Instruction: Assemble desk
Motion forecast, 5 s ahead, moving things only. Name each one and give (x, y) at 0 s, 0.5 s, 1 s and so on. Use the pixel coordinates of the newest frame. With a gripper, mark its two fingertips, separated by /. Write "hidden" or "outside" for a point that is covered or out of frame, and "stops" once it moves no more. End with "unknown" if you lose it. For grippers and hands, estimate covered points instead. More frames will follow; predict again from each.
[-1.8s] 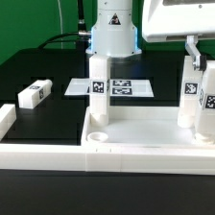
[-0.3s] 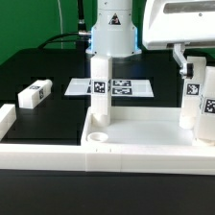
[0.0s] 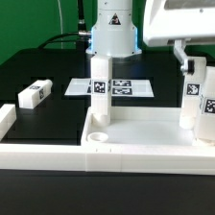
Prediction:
white desk leg: (210, 105) (210, 105) (210, 105) (210, 105) (210, 105) (210, 105) (210, 105) (208, 105) (204, 104) (199, 103) (198, 103)
white desk top with attached legs: (149, 125) (149, 125) (149, 125) (149, 125) (149, 125) (149, 125) (149, 125) (149, 125) (147, 124) (138, 122) (139, 122)
gripper: (195, 73)/outside (196, 50)/outside (176, 61)/outside (171, 59)/outside (173, 63)/outside (180, 55)/outside (186, 66)/outside (184, 78)/outside (192, 80)/outside (195, 80)/outside (198, 80)/outside

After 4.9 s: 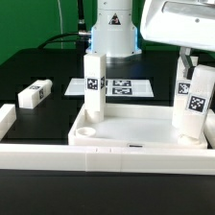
white desk leg: (198, 102) (202, 103) (206, 104) (206, 104) (206, 104) (205, 104) (203, 104) (202, 104) (201, 103) (204, 104) (206, 105)
white desk top with attached legs: (138, 122) (142, 123) (145, 124) (145, 124) (145, 124) (144, 123) (142, 123) (141, 123) (142, 123) (146, 123) (148, 123)
gripper: (196, 80)/outside (204, 80)/outside (208, 81)/outside (197, 76)/outside (188, 78)/outside (187, 81)/outside (187, 83)/outside (198, 83)/outside (198, 83)/outside (204, 81)/outside (206, 83)/outside

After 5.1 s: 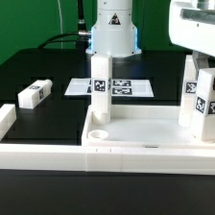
gripper: (206, 84)/outside (202, 79)/outside (196, 78)/outside (192, 79)/outside (192, 83)/outside (197, 84)/outside (204, 84)/outside (202, 85)/outside (200, 85)/outside (200, 85)/outside (202, 85)/(211, 91)

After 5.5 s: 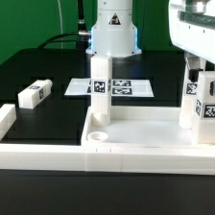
white desk leg: (207, 108) (207, 108) (207, 108) (207, 108) (205, 108) (202, 107) (200, 106) (205, 105) (206, 107) (208, 108) (209, 108)
white desk top with attached legs: (148, 124) (148, 124) (148, 124) (148, 124) (148, 124) (146, 123) (144, 121) (148, 124) stops
gripper: (197, 82)/outside (190, 82)/outside (180, 84)/outside (178, 86)/outside (181, 88)/outside (192, 89)/(213, 90) (195, 85)/outside (204, 86)/outside (205, 87)/outside outside outside

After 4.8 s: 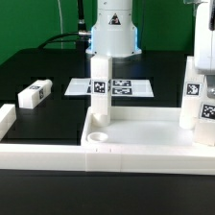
gripper: outside outside (205, 85)/outside (195, 84)/outside (189, 86)/outside (201, 88)/outside (202, 87)/outside (205, 87)/outside (210, 87)/outside (208, 84)/outside (197, 84)/outside

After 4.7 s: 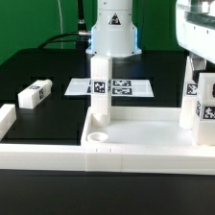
white desk leg: (208, 109) (208, 109) (208, 109) (206, 109) (200, 108) (190, 107) (179, 104) (196, 99) (199, 98) stops
white desk top with attached legs: (149, 125) (149, 125) (149, 125) (148, 123) (144, 119) (140, 115) (138, 112) (139, 118) stops
gripper: (201, 83)/outside (194, 84)/outside (188, 84)/outside (186, 86)/outside (196, 87)/outside (185, 86)/(206, 90) (170, 84)/(189, 90) (165, 70)/(206, 81) (141, 52)/(180, 59) (119, 46)/(157, 50) (97, 37)/(133, 40)

